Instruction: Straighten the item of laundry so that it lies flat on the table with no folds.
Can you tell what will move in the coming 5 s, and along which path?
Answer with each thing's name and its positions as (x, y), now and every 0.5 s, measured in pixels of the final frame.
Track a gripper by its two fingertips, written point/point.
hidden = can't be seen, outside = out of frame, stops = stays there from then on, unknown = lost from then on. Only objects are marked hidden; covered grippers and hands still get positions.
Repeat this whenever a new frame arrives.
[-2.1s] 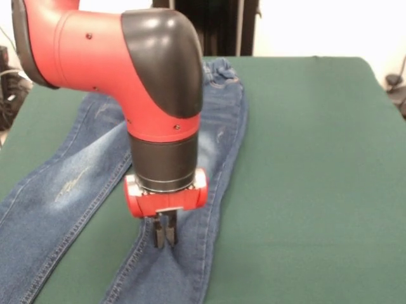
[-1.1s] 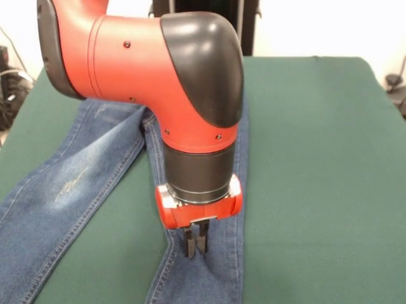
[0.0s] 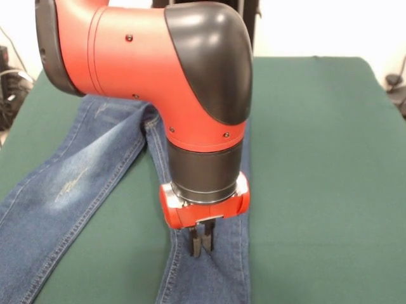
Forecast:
gripper: (207, 257)/(207, 257) (220, 256)/(190, 263) (211, 257)/(180, 263) (205, 258)/(174, 264) (189, 264)/(159, 270) (188, 266)/(158, 272) (177, 256)/(147, 261) (153, 212)/(122, 216) (127, 159)/(93, 161) (108, 112)/(72, 113) (112, 87)/(78, 87)

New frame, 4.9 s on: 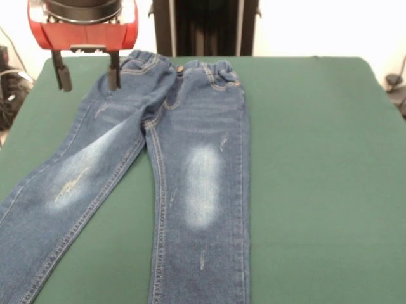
gripper: (109, 93)/(73, 93) (121, 77)/(88, 78) (143, 66)/(111, 67) (177, 54)/(145, 54) (193, 43)/(160, 43) (202, 57)/(169, 57) (207, 69)/(174, 67) (240, 69)/(206, 65) (248, 69)/(214, 66) (240, 82)/(209, 79) (242, 85)/(213, 82)

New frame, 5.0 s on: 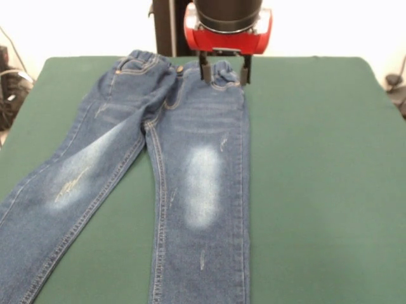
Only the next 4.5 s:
gripper: (242, 84)/(214, 81) (246, 76)/(217, 74) (249, 79)/(222, 77) (253, 82)/(227, 80) (252, 82)/(227, 80) (235, 79)/(211, 76) (232, 87)/(209, 84) (215, 96)/(193, 92) (215, 91)/(194, 88) (227, 85)/(206, 82)

